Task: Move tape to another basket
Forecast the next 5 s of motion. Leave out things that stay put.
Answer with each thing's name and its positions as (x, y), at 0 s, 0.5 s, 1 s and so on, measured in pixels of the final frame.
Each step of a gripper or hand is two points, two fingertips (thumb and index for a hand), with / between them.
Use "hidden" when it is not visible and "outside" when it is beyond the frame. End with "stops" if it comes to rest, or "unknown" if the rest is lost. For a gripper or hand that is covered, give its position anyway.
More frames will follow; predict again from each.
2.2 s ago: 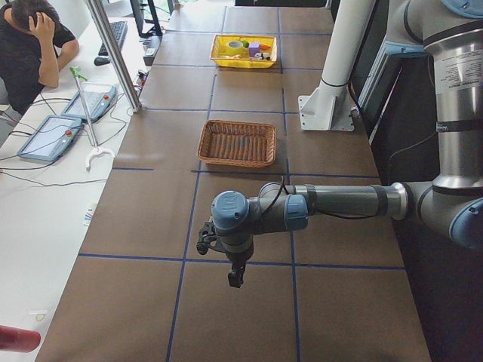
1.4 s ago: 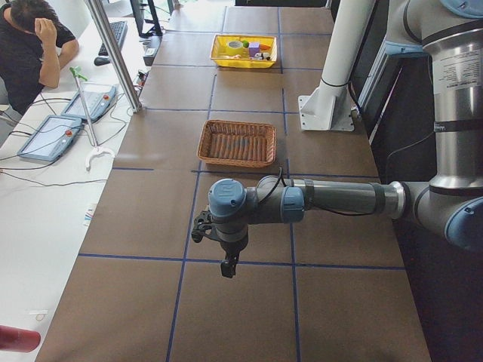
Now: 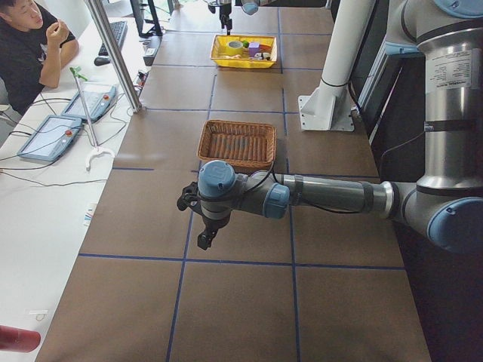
yellow tape roll: (235, 48) (235, 48) (235, 48) (235, 48) (233, 44) (230, 40) (228, 38) (228, 37) (227, 37) (234, 37) (247, 38)
left gripper: (202, 249)/(207, 247) (202, 249)/(207, 247) (202, 249)/(207, 247) (202, 250)/(207, 247) (202, 250)/(207, 247) (202, 250)/(207, 247) (203, 241)/(209, 238) (209, 216)/(213, 215) (214, 192)/(218, 191) (223, 154)/(227, 153) (234, 105)/(239, 103)
right gripper: (223, 29)/(229, 33) (226, 34)/(231, 37) (228, 39)/(233, 41) (231, 44)/(235, 46) (229, 40)/(233, 42) (228, 35)/(231, 37) (227, 32)/(230, 34) (228, 32)/(230, 34) (228, 31)/(231, 33) (235, 31)/(237, 32) (245, 31)/(248, 32)
hand on the left: (55, 23)/(60, 21) (49, 23)/(53, 20) (42, 22)/(47, 20) (35, 21)/(41, 19) (37, 20)/(43, 19) (39, 19)/(46, 19) (40, 18)/(48, 19) stops

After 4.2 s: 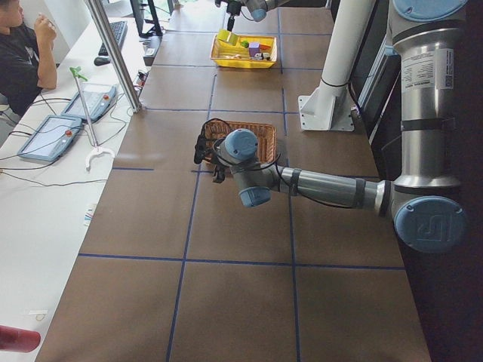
yellow tape roll: (227, 37) (240, 38) (253, 38) (261, 38) (263, 38) (265, 37) (267, 37) stops
left gripper: (216, 182)/(220, 180) (228, 133)/(232, 131) (240, 83)/(244, 82) (249, 54)/(254, 53) (255, 48)/(261, 47) (261, 41)/(268, 41) (264, 40)/(271, 40) stops
right gripper: (229, 31)/(231, 32) (239, 31)/(242, 32) (250, 31)/(252, 32) (257, 31)/(260, 32) (261, 30)/(264, 31) (265, 29)/(268, 30) (266, 30)/(270, 31) (268, 30)/(271, 31) (269, 29)/(272, 30) (267, 28)/(274, 29) (261, 26)/(269, 27)
hand on the left: (40, 15)/(46, 17) (40, 15)/(46, 17) (41, 15)/(47, 17) (40, 16)/(47, 18) (39, 17)/(47, 18) (39, 19)/(47, 19) (31, 19)/(36, 18) (23, 20)/(27, 18) (15, 21)/(19, 18) (19, 19)/(22, 11) (25, 17)/(26, 7)
hand on the right: (51, 27)/(54, 26) (51, 27)/(55, 26) (51, 27)/(55, 26) (51, 26)/(54, 24) (50, 23)/(50, 19) (50, 21)/(47, 14) outside outside outside outside (56, 33)/(61, 38)

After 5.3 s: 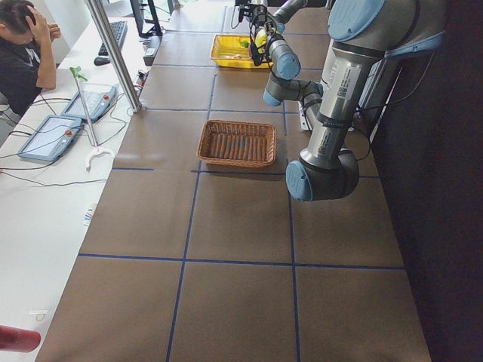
yellow tape roll: (262, 38) (251, 69) (240, 100) (236, 118) (234, 132) (231, 146) hidden hidden hidden hidden (231, 147)
left gripper: (262, 43)/(266, 43) (252, 70)/(255, 69) (242, 97)/(245, 95) (236, 116)/(239, 114) (233, 132)/(235, 129) (229, 148)/(230, 145) (209, 188)/(213, 185) (196, 223)/(202, 221) (210, 242)/(216, 240) (224, 260)/(230, 259) (235, 276)/(242, 275)
right gripper: (252, 25)/(260, 26) (240, 29)/(245, 31) (228, 32)/(231, 35) outside outside outside outside outside outside outside outside
hand on the left: (27, 17)/(29, 7) (22, 12)/(25, 4) (16, 7)/(21, 1) outside outside outside outside (11, 4)/(16, 0) outside outside outside
hand on the right: (54, 32)/(58, 36) (41, 20)/(42, 21) (29, 8)/(25, 5) (26, 4)/(21, 1) stops

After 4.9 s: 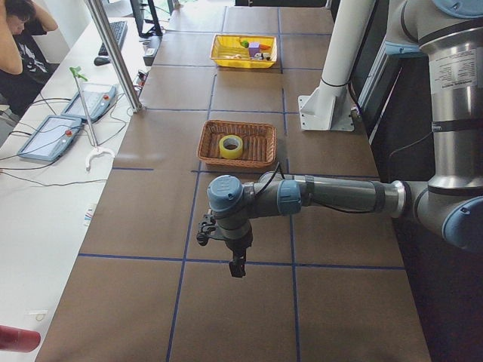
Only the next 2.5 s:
hand on the left: outside outside outside (8, 29)/(12, 32) (5, 27)/(8, 27) (3, 26)/(3, 22)
hand on the right: (25, 3)/(19, 1) (26, 3)/(20, 1) (39, 33)/(39, 33) (54, 68)/(60, 69) (57, 62)/(66, 60) (58, 52)/(70, 46)

